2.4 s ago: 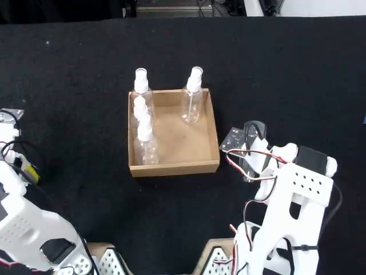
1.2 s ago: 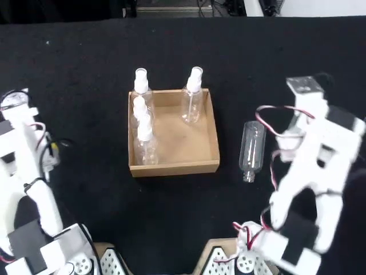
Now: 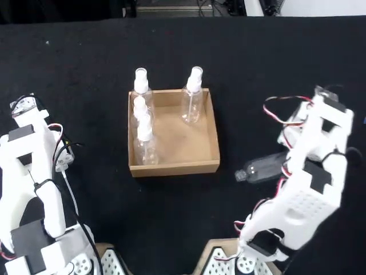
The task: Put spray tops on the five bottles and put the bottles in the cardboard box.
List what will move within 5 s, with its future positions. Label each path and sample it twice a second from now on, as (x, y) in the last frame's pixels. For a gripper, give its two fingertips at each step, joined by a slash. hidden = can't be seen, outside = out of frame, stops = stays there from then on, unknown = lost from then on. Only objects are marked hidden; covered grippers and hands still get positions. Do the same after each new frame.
clear plastic bottle: (266, 168) (264, 162) (262, 158) hidden hidden hidden hidden hidden hidden hidden (219, 104)
white spray top: (62, 167) (62, 167) (62, 167) (62, 167) (62, 167) (62, 167) (62, 167) (62, 158) (61, 134) (61, 110) (77, 88)
left gripper: (61, 154)/(53, 156) (61, 154)/(53, 156) (61, 154)/(53, 156) (61, 154)/(53, 156) (61, 154)/(53, 156) (61, 154)/(53, 156) (61, 154)/(53, 156) (62, 141)/(53, 143) (65, 110)/(53, 111) (68, 79)/(54, 79) (87, 54)/(71, 54)
right gripper: (285, 154)/(297, 147) (280, 160)/(288, 143) (277, 165)/(283, 141) (284, 166)/(295, 146) (290, 167)/(307, 150) (293, 167)/(310, 151) (294, 164)/(309, 150) (284, 153)/(299, 142) (255, 132)/(274, 121) (226, 110)/(249, 100) (204, 102)/(230, 91)

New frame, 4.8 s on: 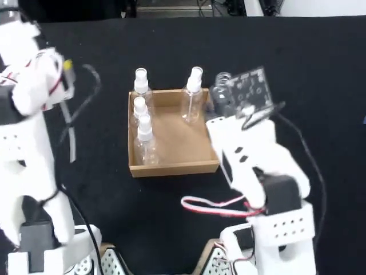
clear plastic bottle: (224, 100) (213, 111) (202, 122) (194, 131) stops
white spray top: (61, 96) (102, 75) (143, 53) (180, 36) (196, 36) (205, 40) (210, 43) (209, 42) (191, 32) stops
left gripper: (70, 60)/(54, 60) (114, 46)/(96, 45) (158, 32)/(139, 30) (197, 20)/(177, 18) (213, 21)/(194, 18) (224, 25)/(203, 21) (229, 28)/(208, 24) (226, 27)/(206, 24) (208, 14)/(188, 13) (205, 15)/(185, 14) (206, 17)/(186, 15)
right gripper: (208, 97)/(234, 87) (197, 109)/(224, 98) (185, 122)/(214, 108) (176, 131)/(206, 117) stops

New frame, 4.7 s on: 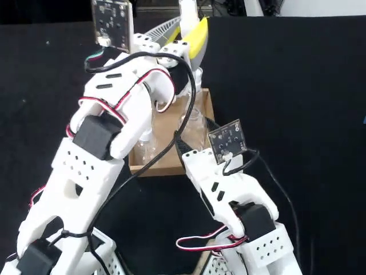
clear plastic bottle: (194, 131) (194, 131) (194, 131) (194, 131) (194, 131) (194, 131) (195, 131) (209, 122) (205, 107) (202, 115) (202, 122)
white spray top: (190, 34) (191, 33) (193, 37) (196, 43) (194, 57) (192, 71) (193, 93) (212, 94) (210, 79) (205, 91) (204, 99)
left gripper: (206, 17)/(185, 15) (207, 16)/(186, 15) (209, 20)/(188, 18) (213, 26)/(191, 24) (211, 44)/(190, 42) (207, 66)/(188, 63) (219, 82)/(181, 76) (149, 66)/(107, 73) (88, 86)/(69, 95) (96, 109)/(80, 116) (98, 116)/(85, 124)
right gripper: (176, 131)/(206, 117) (176, 131)/(206, 117) (176, 131)/(206, 117) (176, 131)/(206, 117) (176, 131)/(206, 117) (176, 131)/(206, 117) (177, 130)/(206, 116) (190, 118)/(224, 109) (188, 101)/(219, 99) (186, 111)/(216, 104) (186, 119)/(215, 113)

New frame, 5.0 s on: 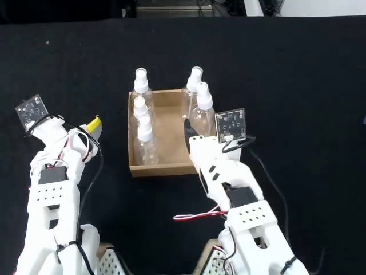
clear plastic bottle: (202, 122) (201, 124) (200, 126) (199, 127) (199, 127) (200, 126) (200, 121) (200, 119) (202, 121) (206, 124) (232, 115)
white spray top: (204, 99) (203, 101) (201, 104) (200, 105) (199, 106) (201, 105) (195, 96) (194, 95) (197, 94) (200, 92) (232, 76)
right gripper: (186, 119)/(215, 113) (186, 122)/(214, 115) (186, 125)/(213, 118) (185, 127)/(212, 119) (184, 127)/(212, 119) (186, 127)/(213, 119) (187, 127)/(212, 119) (188, 127)/(212, 119) (190, 126)/(215, 118) (193, 125)/(219, 117) (219, 119)/(254, 110)

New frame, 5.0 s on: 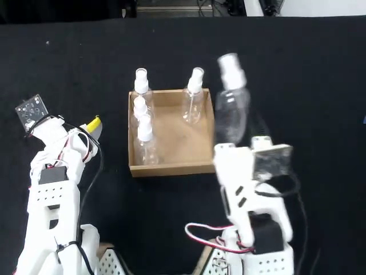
clear plastic bottle: (232, 115) (301, 111) (343, 112) (342, 122) (337, 129) (331, 133) (333, 131) (335, 132) (334, 132) (334, 129) (332, 125)
white spray top: (232, 76) (309, 76) (357, 82) (358, 95) (354, 105) (352, 112) (352, 109) (352, 112) (351, 110) (345, 105) (341, 100)
right gripper: (219, 119)/(254, 110) (285, 109)/(315, 113) (328, 105)/(352, 119) (330, 111)/(352, 128) (324, 119)/(348, 137) (315, 124)/(349, 145) (324, 114)/(360, 137) (329, 108)/(365, 132) (331, 104)/(362, 128) (327, 106)/(352, 124) (325, 103)/(347, 117)

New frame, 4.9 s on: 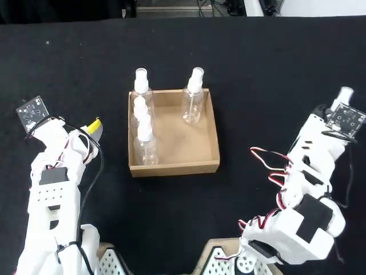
clear plastic bottle: (332, 127) (333, 114) (258, 124) (210, 129) (204, 135) (204, 138) (204, 140) (206, 143) stops
white spray top: (341, 103) (344, 89) (265, 96) (212, 105) (205, 113) (204, 118) (204, 121) (208, 124) stops
right gripper: (325, 105)/(347, 120) (324, 95)/(349, 106) (246, 106)/(277, 108) (194, 113)/(224, 109) (189, 120)/(214, 114) (189, 125)/(214, 119) (189, 128)/(214, 123) (192, 131)/(217, 124) (188, 131)/(219, 123) (188, 133)/(221, 124) (188, 134)/(231, 124)

